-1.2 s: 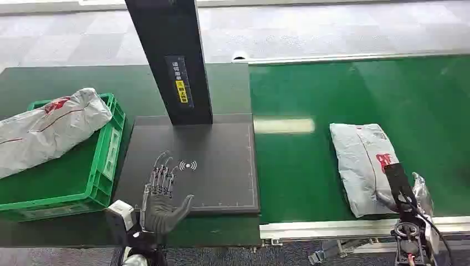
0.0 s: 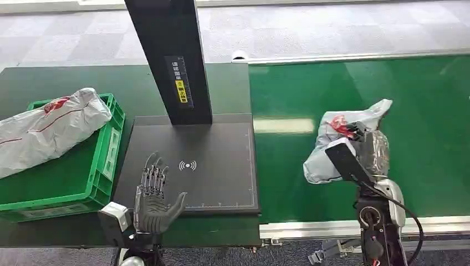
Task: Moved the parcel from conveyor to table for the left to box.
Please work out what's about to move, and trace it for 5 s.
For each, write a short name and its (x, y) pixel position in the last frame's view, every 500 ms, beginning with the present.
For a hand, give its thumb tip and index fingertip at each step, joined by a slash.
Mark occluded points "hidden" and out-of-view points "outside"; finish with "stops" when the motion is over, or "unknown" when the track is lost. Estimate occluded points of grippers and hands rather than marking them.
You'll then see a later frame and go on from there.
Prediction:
white plastic parcel with red logo: (346, 146) (264, 165) (231, 173) (222, 175) (225, 174) (235, 173) (245, 176) (247, 173) (228, 162) (150, 102) (83, 83)
left robot hand: (184, 193)/(167, 167) (186, 187)/(170, 162) (185, 182)/(168, 159) (185, 182)/(166, 161) (187, 188)/(169, 163) (211, 211)/(203, 165) (229, 210)/(242, 176) (230, 201)/(247, 180) (206, 166)/(215, 152) (107, 104)/(113, 84) (56, 88)/(48, 70)
right robot hand: (345, 138)/(349, 126) (266, 154)/(269, 141) (223, 168)/(224, 155) (215, 170)/(217, 149) (224, 173)/(236, 125) (246, 172)/(269, 121) (247, 166)/(269, 115) (247, 163)/(270, 113) (252, 163)/(277, 115) (260, 163)/(287, 116) (260, 161)/(288, 112)

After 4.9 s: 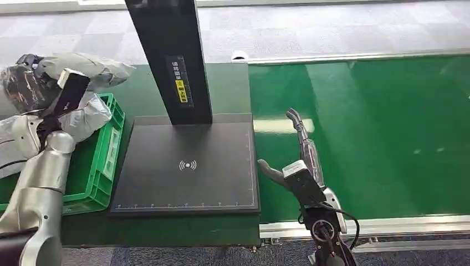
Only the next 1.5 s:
white plastic parcel with red logo: (82, 74) (87, 119) (89, 115) (79, 120)
long white plastic parcel with red logo: (48, 132) (37, 144) stops
left robot hand: (50, 79)/(42, 60) (82, 127)/(72, 110) (80, 118)/(48, 77) (28, 83)/(1, 74)

